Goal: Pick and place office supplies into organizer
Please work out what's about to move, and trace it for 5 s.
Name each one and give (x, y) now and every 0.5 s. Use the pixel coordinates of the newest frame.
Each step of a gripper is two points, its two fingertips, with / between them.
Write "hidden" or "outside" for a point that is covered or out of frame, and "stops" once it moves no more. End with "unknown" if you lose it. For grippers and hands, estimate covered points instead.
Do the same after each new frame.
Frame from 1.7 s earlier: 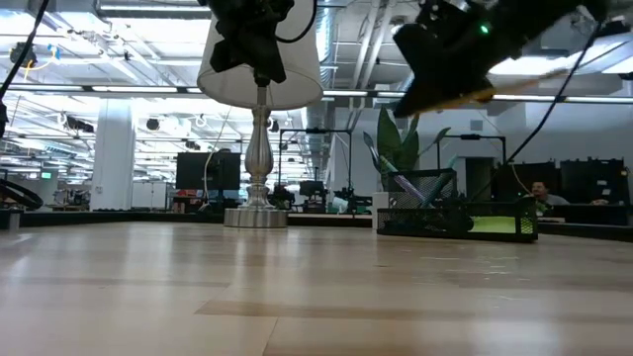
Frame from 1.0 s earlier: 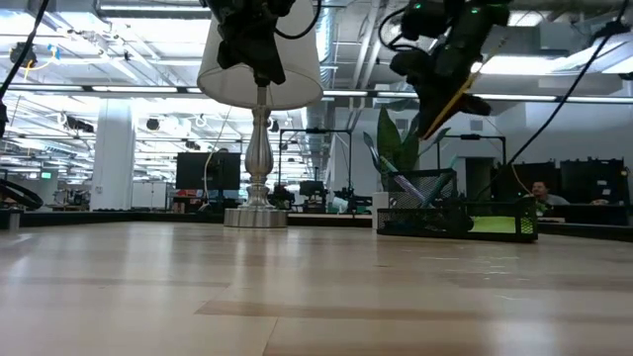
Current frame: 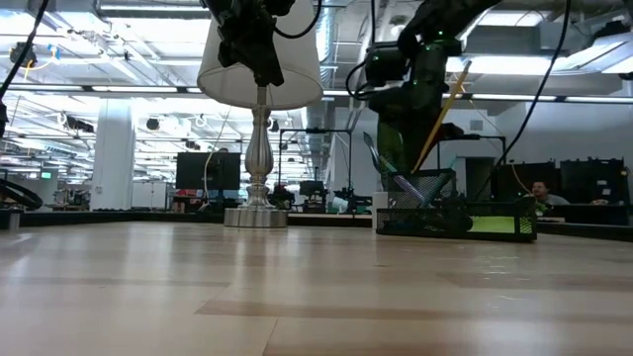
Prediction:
yellow pencil: (441, 118) (442, 126) (437, 142) (434, 177) stops
robot's left gripper: (282, 85)/(282, 85) (282, 85)/(282, 85) (282, 85)/(282, 85) (282, 85)/(282, 85) (276, 80)/(276, 80) outside outside outside outside (1, 152)/outside (280, 31)/(279, 32)
robot's right gripper: (412, 170)/(413, 171) (408, 163)/(409, 164) (407, 187)/(408, 187) (405, 193)/(408, 194) (398, 123)/(400, 125) outside outside outside outside outside outside

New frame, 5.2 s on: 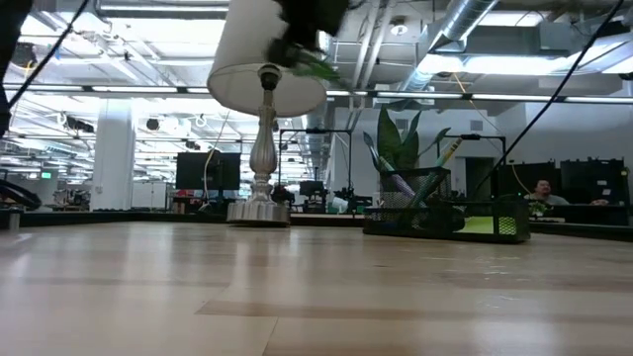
green-handled scissors: (322, 72) (353, 106) (384, 141) (395, 151) (400, 156) (401, 164) (403, 170) stops
silver table lamp with white shade: (268, 103) (264, 102) (259, 102) (263, 103) (267, 104) (266, 104) (265, 104) (264, 104) (243, 101) (181, 125) (118, 158)
robot's left gripper: (310, 48)/(310, 48) (374, 90)/(373, 91) (384, 104)/(384, 106) (388, 114)/(385, 118) (406, 110)/(403, 114) (403, 111)/(397, 122) (407, 96)/(395, 115) (380, 77)/(371, 93) outside/(278, 6) outside outside

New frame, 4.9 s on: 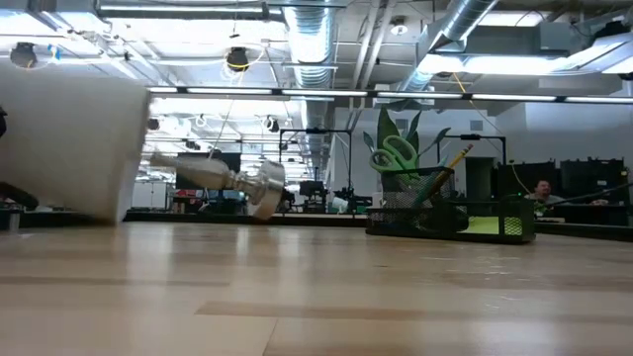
robot's left gripper: outside outside outside outside outside outside (160, 9)/outside (171, 94)/(159, 78) (172, 98)/(162, 82) stops

